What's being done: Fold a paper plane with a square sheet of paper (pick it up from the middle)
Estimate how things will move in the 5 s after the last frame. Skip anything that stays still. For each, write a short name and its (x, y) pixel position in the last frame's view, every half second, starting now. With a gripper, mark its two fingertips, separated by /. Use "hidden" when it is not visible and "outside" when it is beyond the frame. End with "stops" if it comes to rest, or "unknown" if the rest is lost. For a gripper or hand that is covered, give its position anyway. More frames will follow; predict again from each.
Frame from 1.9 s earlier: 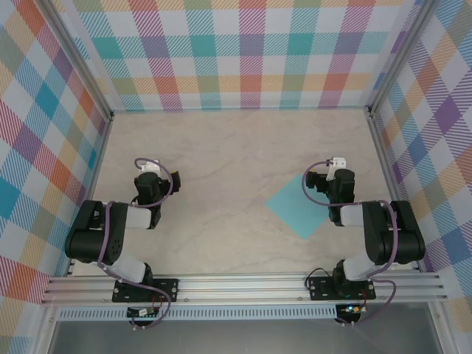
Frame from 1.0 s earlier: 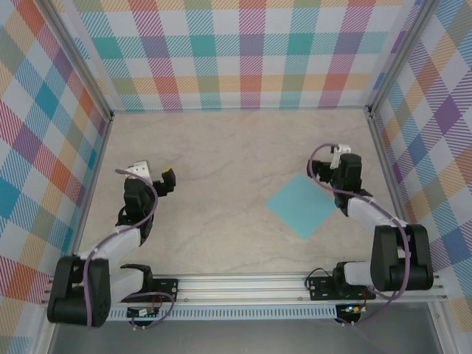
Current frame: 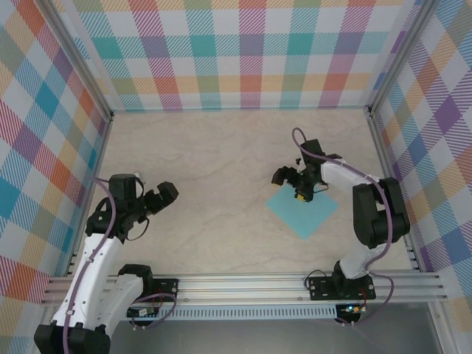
light blue paper sheet: (302, 206) (290, 209) (269, 220) (269, 220) (265, 219) (262, 218) stops
robot's left gripper: (153, 205)/(174, 191) (158, 211)/(180, 200) (161, 213)/(182, 201) (162, 212)/(183, 201) (162, 212)/(183, 201) (169, 211)/(189, 201) (181, 215)/(201, 207) stops
robot's right gripper: (275, 185)/(294, 196) (251, 199)/(273, 203) (230, 230)/(252, 224) (249, 214)/(274, 213) (246, 221)/(269, 220) (245, 215)/(271, 212) (247, 215)/(272, 215) (247, 216)/(272, 216) (251, 216)/(269, 216) (248, 216)/(274, 216) (249, 219)/(273, 219)

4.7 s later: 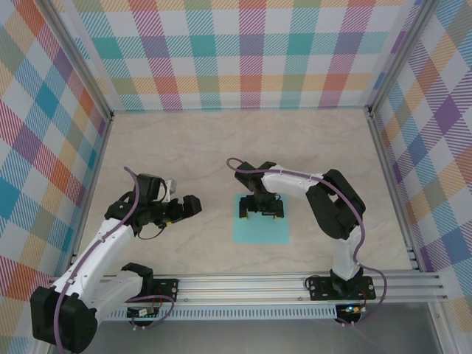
light blue paper sheet: (261, 218) (261, 219) (261, 219) (261, 220) (261, 219) (254, 214) (247, 208) (240, 203) (243, 207) (246, 212) (248, 215)
robot's left gripper: (179, 217)/(200, 208) (180, 217)/(201, 209) (180, 217)/(201, 209) (180, 217)/(201, 209) (180, 217)/(201, 209) (180, 218)/(201, 209) (179, 218)/(200, 210) (183, 216)/(204, 207) (204, 215)/(223, 208) (212, 219)/(231, 211) (211, 215)/(230, 208)
robot's right gripper: (248, 218)/(273, 218) (250, 219)/(271, 219) (246, 219)/(272, 218) (246, 224)/(272, 223) (248, 225)/(271, 224) (254, 224)/(265, 223) (243, 211)/(250, 212) (238, 203)/(245, 206) (249, 219)/(262, 225) (254, 214)/(263, 219) (248, 216)/(257, 221)

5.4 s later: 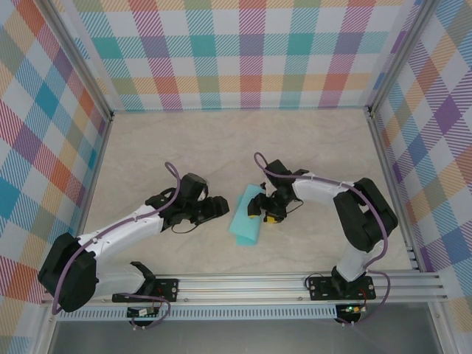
robot's left gripper: (213, 215)/(227, 209) (216, 214)/(228, 209) (223, 210)/(231, 207) (236, 213)/(240, 211) (240, 213)/(243, 212) (238, 218)/(241, 217) (237, 220)/(240, 219) (236, 220)/(240, 218) (223, 209)/(229, 207) stops

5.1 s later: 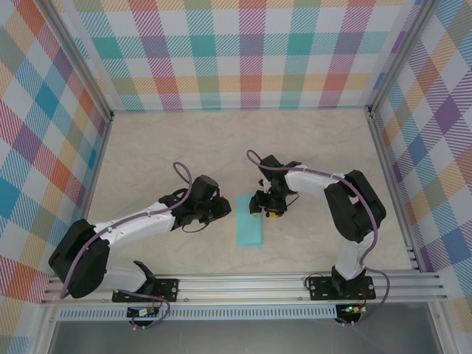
robot's left gripper: (223, 212)/(228, 209) (226, 212)/(231, 210) (228, 214)/(233, 212) (236, 213)/(236, 213) (241, 216)/(241, 216) stops
robot's right gripper: (254, 214)/(267, 216) (254, 214)/(268, 216) (253, 214)/(268, 216) (254, 215)/(268, 216) (254, 215)/(268, 216) (251, 213)/(268, 215) (254, 206)/(256, 206) (252, 217)/(254, 217) (253, 219)/(255, 220) (255, 223)/(258, 224) (255, 229)/(257, 230)

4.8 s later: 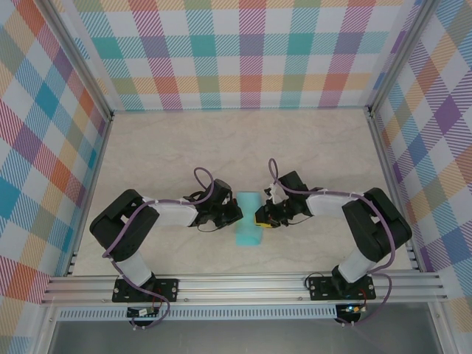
robot's right gripper: (254, 223)/(256, 224) (255, 230)/(258, 231) (255, 237)/(258, 238) (256, 240)/(258, 241) (257, 243)/(259, 243) (253, 239)/(255, 240) (254, 235)/(257, 235) (255, 223)/(258, 223) (254, 209)/(256, 210) (256, 212)/(259, 213) (254, 201)/(256, 202)

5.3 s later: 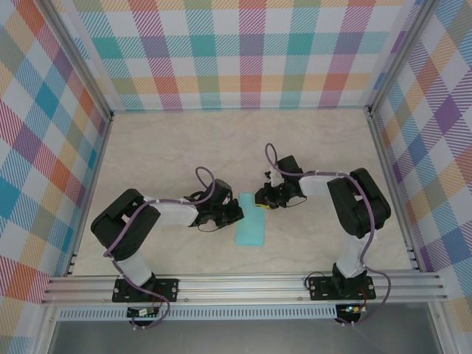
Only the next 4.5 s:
robot's left gripper: (242, 217)/(242, 217) (242, 217)/(242, 217) (242, 218)/(242, 218) (242, 218)/(242, 218) (241, 218)/(241, 218) (241, 218)/(241, 218) (241, 218)/(242, 218) (233, 217)/(241, 213) (229, 226)/(239, 221) (233, 228)/(242, 223)
robot's right gripper: (254, 203)/(257, 204) (256, 195)/(259, 197) (255, 189)/(258, 191) (256, 195)/(259, 196) (257, 212)/(260, 213) (256, 237)/(259, 238) (257, 244)/(260, 245) (260, 230)/(268, 232) (262, 228)/(270, 230) (259, 228)/(264, 229)

